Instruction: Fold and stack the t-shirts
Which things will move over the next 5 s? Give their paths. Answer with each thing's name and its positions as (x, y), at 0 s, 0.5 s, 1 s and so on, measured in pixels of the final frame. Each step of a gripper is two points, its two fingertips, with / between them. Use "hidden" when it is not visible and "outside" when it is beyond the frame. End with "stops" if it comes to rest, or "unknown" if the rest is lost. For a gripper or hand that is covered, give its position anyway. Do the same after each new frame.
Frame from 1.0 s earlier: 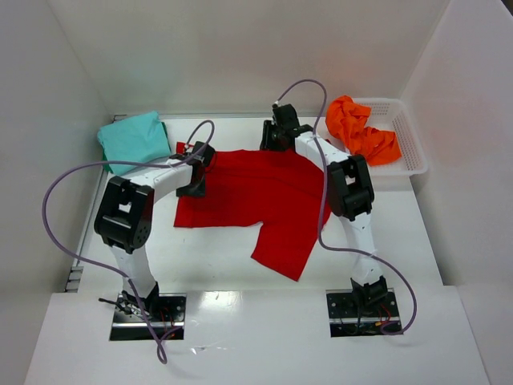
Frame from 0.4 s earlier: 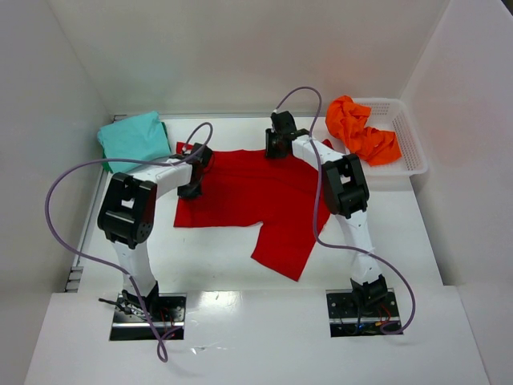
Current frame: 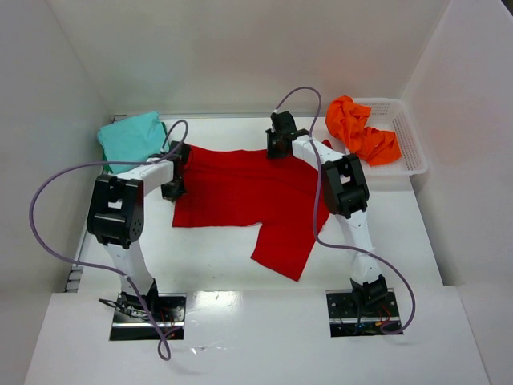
left gripper: (168, 201)/(176, 200) (166, 190)/(187, 187) (174, 193)/(198, 192) (181, 196)/(196, 196) (175, 196)/(184, 196) (150, 197)/(160, 195) (133, 203)/(153, 198) (136, 191)/(160, 183) (161, 174)/(177, 167) (179, 172)/(193, 167) (177, 174)/(193, 170)
right gripper: (269, 158)/(276, 158) (269, 158)/(276, 158) (269, 158)/(276, 158) (269, 158)/(276, 158) (269, 158)/(276, 158) (269, 157)/(277, 157) (270, 157)/(277, 157) (269, 155)/(279, 155) (238, 143)/(254, 143) (216, 148)/(233, 146) (216, 158)/(230, 157)

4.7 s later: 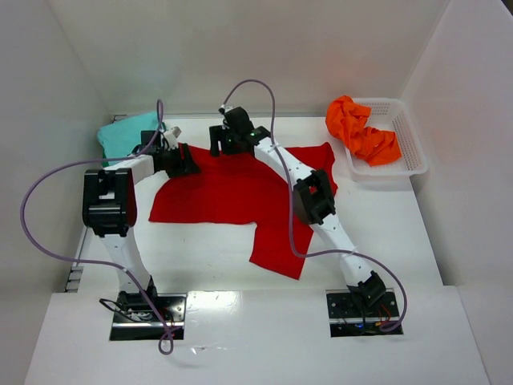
left gripper: (183, 175)/(200, 171) (173, 174)/(188, 169) (163, 173)/(177, 166) (148, 169)/(168, 154) (148, 175)/(166, 156) (151, 175)/(170, 156) (151, 176)/(169, 157) (151, 176)/(170, 158) (154, 175)/(172, 157) (165, 168)/(183, 155) (176, 161)/(193, 152)
right gripper: (214, 156)/(230, 154) (217, 160)/(230, 159) (220, 164)/(231, 163) (209, 165)/(225, 161) (191, 167)/(206, 162) (192, 173)/(206, 167) (196, 175)/(208, 170) (198, 173)/(208, 169) (203, 168)/(211, 165) (212, 154)/(225, 152) (222, 141)/(238, 139)

